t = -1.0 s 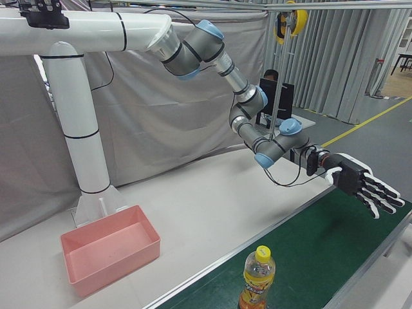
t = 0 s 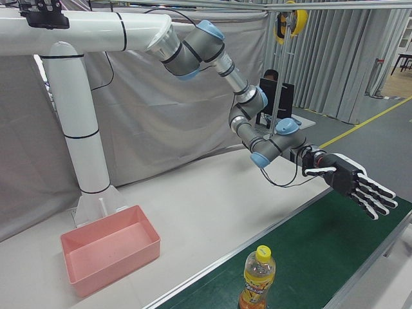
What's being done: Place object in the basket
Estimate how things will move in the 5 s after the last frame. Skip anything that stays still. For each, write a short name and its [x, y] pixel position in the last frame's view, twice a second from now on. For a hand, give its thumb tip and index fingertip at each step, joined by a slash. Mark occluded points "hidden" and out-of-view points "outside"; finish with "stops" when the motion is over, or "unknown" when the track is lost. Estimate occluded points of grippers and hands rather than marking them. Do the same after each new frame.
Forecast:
yellow-capped iced tea bottle: [257, 283] [257, 283] [257, 283] [257, 283] [257, 283] [257, 284] [256, 284] [256, 286] [253, 289] [226, 272] [200, 255]
five-fingered robot hand: [306, 172]/[394, 196] [283, 191]/[367, 222] [260, 211]/[339, 249] [249, 222]/[327, 267] [241, 232]/[319, 282] [232, 239]/[308, 292] [223, 246]/[297, 302] [217, 254]/[288, 308] [213, 259]/[276, 307] [197, 250]/[235, 289] [180, 240]/[195, 271]

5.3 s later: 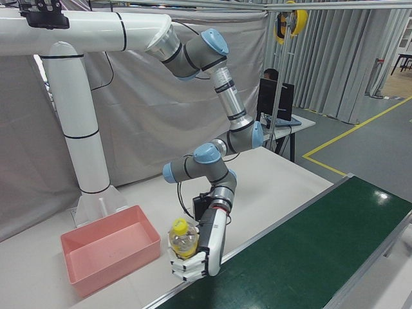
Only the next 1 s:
yellow-capped iced tea bottle: [185, 245] [149, 237] [113, 229]
five-fingered robot hand: [171, 235]/[172, 261] [142, 224]/[135, 250] [112, 214]/[97, 239]

